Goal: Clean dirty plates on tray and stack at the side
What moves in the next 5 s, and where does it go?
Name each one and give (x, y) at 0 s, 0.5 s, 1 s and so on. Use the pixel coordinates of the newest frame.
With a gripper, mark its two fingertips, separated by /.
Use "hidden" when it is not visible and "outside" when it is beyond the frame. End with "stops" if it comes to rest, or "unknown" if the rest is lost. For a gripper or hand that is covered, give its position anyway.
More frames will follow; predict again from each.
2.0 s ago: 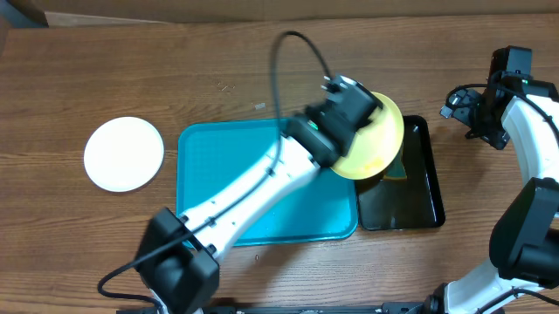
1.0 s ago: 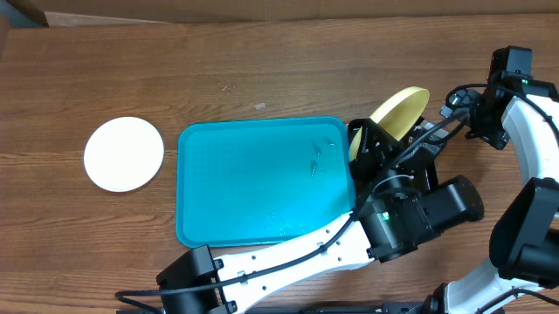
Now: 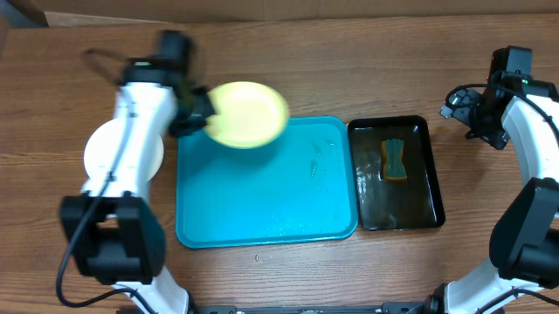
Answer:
yellow plate: (246, 114) (127, 130) (116, 152) (123, 154) stops
robot's left gripper: (204, 125)/(204, 125) (94, 157)/(94, 157) (81, 170)/(83, 167) (126, 137)/(142, 116) (157, 132)/(185, 110) (138, 140)/(172, 120) stops
robot's right gripper: (448, 114)/(485, 136) (448, 114)/(485, 136) (447, 114)/(485, 136) (448, 114)/(485, 136) (447, 114)/(485, 136) (448, 114)/(485, 136) (448, 114)/(485, 136) (448, 114)/(485, 136) (465, 78)/(515, 100) (516, 172)/outside (443, 170)/(493, 161)

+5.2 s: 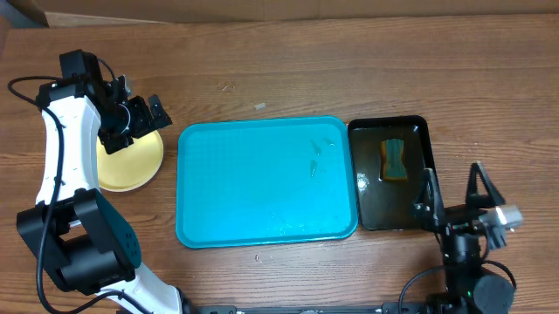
robot's left gripper: (135, 141)/(170, 121) (135, 141)/(170, 121) (135, 141)/(170, 121) (135, 141)/(170, 121) (135, 141)/(170, 121) (125, 124)/(165, 106) (106, 122)/(162, 113) (141, 190)/(190, 184) (126, 164)/(186, 171) (138, 174)/(188, 173) (147, 187)/(193, 182)
robot's right gripper: (427, 169)/(472, 163) (407, 177)/(449, 176) (403, 180)/(450, 174) stops

